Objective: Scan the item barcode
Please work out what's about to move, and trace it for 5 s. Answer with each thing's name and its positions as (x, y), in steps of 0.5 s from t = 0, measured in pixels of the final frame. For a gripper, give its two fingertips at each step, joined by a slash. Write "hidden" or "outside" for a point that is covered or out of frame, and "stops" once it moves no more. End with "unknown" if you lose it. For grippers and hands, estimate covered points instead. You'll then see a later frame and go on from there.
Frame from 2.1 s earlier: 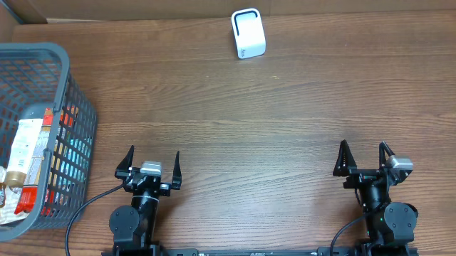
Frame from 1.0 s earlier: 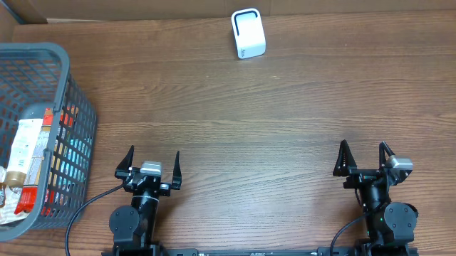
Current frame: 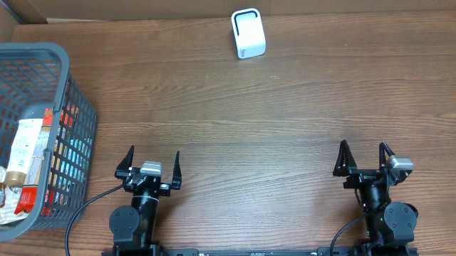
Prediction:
robot's left gripper: (134, 148)/(173, 153) (134, 148)/(173, 153) (134, 148)/(173, 153) (134, 148)/(173, 153) (134, 148)/(173, 153) (134, 148)/(173, 153) (134, 148)/(173, 153) (133, 148)/(172, 152) (126, 149)/(166, 150) (100, 114)/(148, 110) (67, 73)/(125, 69)

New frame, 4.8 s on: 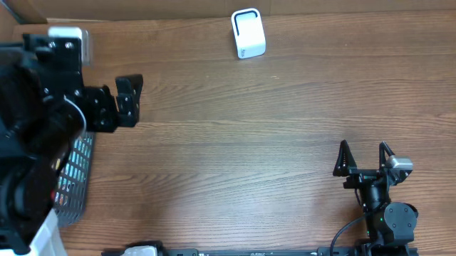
orange spaghetti packet: (41, 161) (41, 161) (41, 161) (41, 161) (42, 160) (43, 158) (43, 157) (42, 154) (41, 145) (36, 128) (21, 105)
robot's left gripper: (80, 77)/(136, 78) (0, 127)/(45, 88) outside (8, 154)/(25, 128) (20, 144)/(51, 119) (26, 149)/(61, 131) (33, 148)/(69, 138) (38, 149)/(69, 140) (49, 142)/(51, 142) (25, 112)/(26, 111) (5, 92)/(6, 92)

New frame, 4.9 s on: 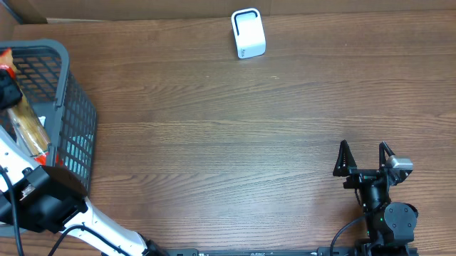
orange spaghetti packet: (25, 108) (6, 94) (114, 99) (203, 107) (214, 124) (225, 141) (234, 155) stops
robot's left gripper: (11, 99)/(12, 98) outside (106, 47)/(106, 47) (221, 91)/(221, 91) (238, 120)/(238, 120) (236, 118)/(257, 125) (148, 51)/(193, 48) outside/(32, 72) (10, 148)/(27, 115) (38, 156)/(57, 129) (37, 158)/(61, 136)

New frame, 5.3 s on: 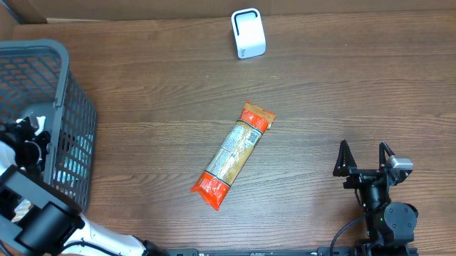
teal packet: (73, 159) (68, 159) (62, 155) (25, 113) (101, 84) (174, 115) (187, 139) (183, 142) stops
robot's left gripper: (53, 158)/(73, 141) (69, 157)/(78, 151) (60, 154)/(61, 154) (17, 100)/(17, 99) (103, 64)/(103, 64) (188, 101)/(189, 101) (187, 130)/(207, 132) (173, 93)/(196, 93) (17, 97)/(56, 67) outside/(11, 112) outside/(35, 123)

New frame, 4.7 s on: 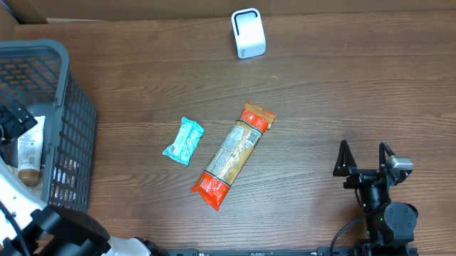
white tube with gold cap: (28, 151) (28, 151) (33, 149) (20, 130) (13, 103) (79, 82) (181, 107) (210, 123) (210, 131) (210, 139) (210, 139)
robot's left gripper: outside/(26, 118) (4, 143)/(39, 124) (25, 153)/(50, 139) (41, 148)/(41, 147) outside (100, 83)/(101, 83) (184, 118)/(185, 118) (214, 133)/(215, 133) (202, 138)/(223, 139) (133, 67)/(162, 62) outside/(8, 108)

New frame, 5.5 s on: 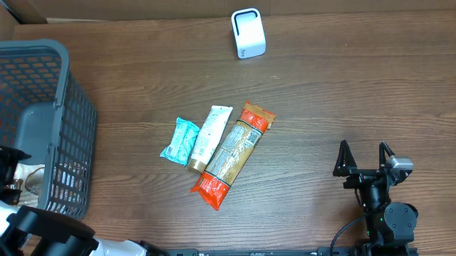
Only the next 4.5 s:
cream and brown pouch: (34, 191) (34, 191) (38, 190) (40, 186) (40, 183) (42, 175) (46, 169) (49, 160) (50, 156) (47, 139)
robot's left gripper: (19, 188)/(26, 158) (45, 215)/(52, 188) (49, 219)/(56, 184) (53, 195)/(57, 178) (54, 187)/(54, 186) (47, 178)/(47, 177) (56, 194)/(63, 173) (45, 192)/(55, 161) (59, 170)/(59, 170) (51, 148)/(51, 147)

